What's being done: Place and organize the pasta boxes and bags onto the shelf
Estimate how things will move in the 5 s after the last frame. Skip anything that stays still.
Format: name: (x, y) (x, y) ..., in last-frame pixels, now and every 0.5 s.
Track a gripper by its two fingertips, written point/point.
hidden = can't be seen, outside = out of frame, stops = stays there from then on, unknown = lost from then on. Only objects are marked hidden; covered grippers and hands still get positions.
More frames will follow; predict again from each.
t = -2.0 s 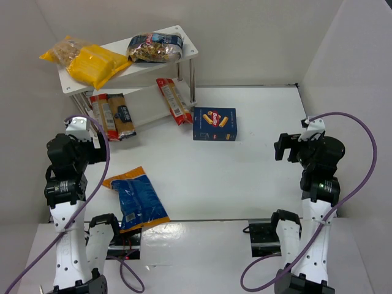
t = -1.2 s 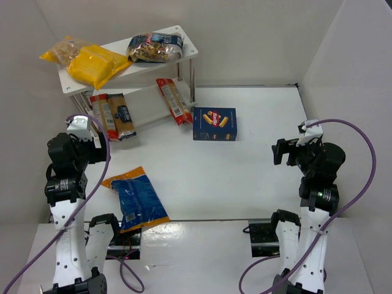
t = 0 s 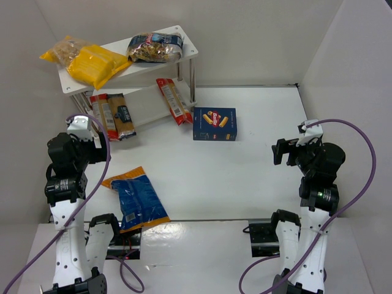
blue and orange pasta bag: (137, 200) (137, 200) (137, 200) (137, 200) (137, 200) (137, 200) (137, 200) (137, 200) (137, 200) (137, 197) (146, 187)
robot's left gripper: (83, 145)/(108, 144) (84, 145)/(109, 145) (84, 145)/(109, 145) (85, 145)/(110, 145) (85, 145)/(110, 145) (69, 149)/(95, 145) (54, 155)/(80, 147) stops
robot's right gripper: (273, 145)/(297, 141) (273, 145)/(297, 141) (273, 145)/(297, 141) (253, 153)/(271, 141) (218, 173)/(225, 155) (185, 203)/(185, 181) (165, 211)/(163, 189) (155, 214)/(152, 191) (154, 216)/(151, 193) (152, 213)/(149, 197) (169, 176)/(169, 176)

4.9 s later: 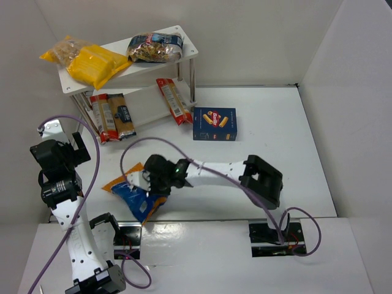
blue and orange pasta bag: (138, 192) (183, 162) (175, 159) (167, 164) (168, 163) (170, 162) (170, 162) (171, 163) (172, 163) (177, 163) (163, 150)
robot's left gripper: (54, 156)/(80, 148) (56, 155)/(82, 147) (59, 153)/(85, 146) (60, 152)/(86, 146) (68, 150)/(94, 146) (128, 139)/(144, 149) (151, 161)/(164, 164) (157, 162)/(168, 163) (163, 165)/(166, 165) (180, 165)/(180, 165) (161, 146)/(161, 146)
robot's right gripper: (156, 192)/(156, 192) (192, 161)/(192, 161) (186, 158)/(186, 158) (171, 171)/(175, 159) (180, 163)/(185, 142) (202, 157)/(211, 138) (204, 156)/(214, 138) (205, 155)/(215, 137) (205, 155)/(214, 138) (210, 154)/(220, 137) (225, 148)/(238, 131)

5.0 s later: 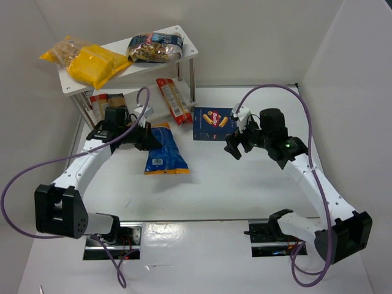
blue and orange pasta bag: (164, 151) (156, 143) (152, 132) (151, 121) (149, 120) (144, 117) (143, 113) (147, 109) (148, 107) (146, 109) (145, 110)
robot's left gripper: (161, 146)/(161, 146) (153, 138)/(153, 138) (149, 124)/(149, 124) (148, 113)/(148, 113) (147, 116)/(147, 116) (139, 114)/(139, 114) (138, 106)/(138, 106) (143, 101)/(143, 101) (140, 97)/(146, 100) (121, 88)/(139, 96) (121, 100)/(139, 110)
robot's right gripper: (225, 148)/(238, 131) (228, 148)/(241, 132) (230, 148)/(244, 132) (234, 148)/(248, 133) (254, 140)/(271, 128) (259, 140)/(276, 129) (259, 141)/(276, 129) (264, 140)/(281, 129) stops

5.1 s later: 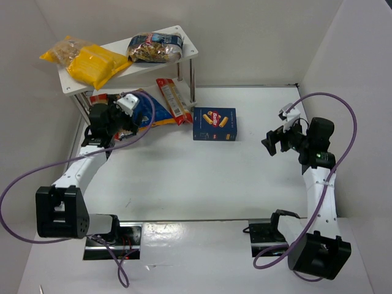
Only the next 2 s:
robot's left gripper: (126, 106)/(143, 117) (142, 132)/(154, 150) (113, 144)/(134, 150) (98, 145)/(121, 148) (98, 145)/(121, 148)
robot's right gripper: (262, 140)/(279, 128) (257, 141)/(275, 128) (264, 141)/(286, 137) (269, 141)/(292, 139) (269, 141)/(293, 139)

